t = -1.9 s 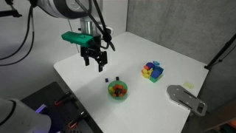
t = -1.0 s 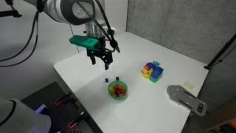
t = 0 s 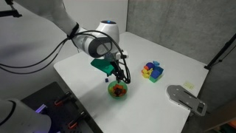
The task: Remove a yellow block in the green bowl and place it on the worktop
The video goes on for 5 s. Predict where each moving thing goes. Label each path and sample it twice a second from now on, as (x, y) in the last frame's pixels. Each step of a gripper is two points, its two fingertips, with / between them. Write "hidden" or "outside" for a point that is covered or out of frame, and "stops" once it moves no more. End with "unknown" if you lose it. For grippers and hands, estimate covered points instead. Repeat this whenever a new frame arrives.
gripper: (119, 83)/(109, 77) (121, 90)/(113, 84) (121, 92)/(114, 86) (120, 94)/(113, 86) (118, 94)/(114, 85) (115, 92)/(113, 83) (112, 95)/(112, 86) (111, 95)/(111, 86) (111, 95)/(111, 86) (112, 96)/(112, 87) (112, 96)/(112, 90)

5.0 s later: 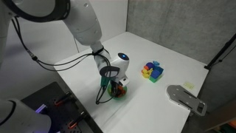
yellow block: (111, 90) (112, 90) (113, 88) (113, 82) (110, 78) (106, 79) (106, 79) (106, 79) (107, 82) (108, 83) (108, 84)
gripper: (112, 96)/(112, 90) (112, 95)/(112, 90) (113, 93)/(113, 89) (113, 85)/(113, 81) (108, 79)/(106, 76) (107, 79)/(105, 77) (109, 80)/(106, 78) (109, 80)/(106, 78) (110, 80)/(106, 78) (112, 79)/(105, 75) (115, 76)/(108, 72)

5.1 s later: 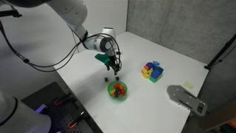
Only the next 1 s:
gripper: (116, 75)/(109, 71) (119, 73)/(111, 67) (119, 63)/(109, 57)

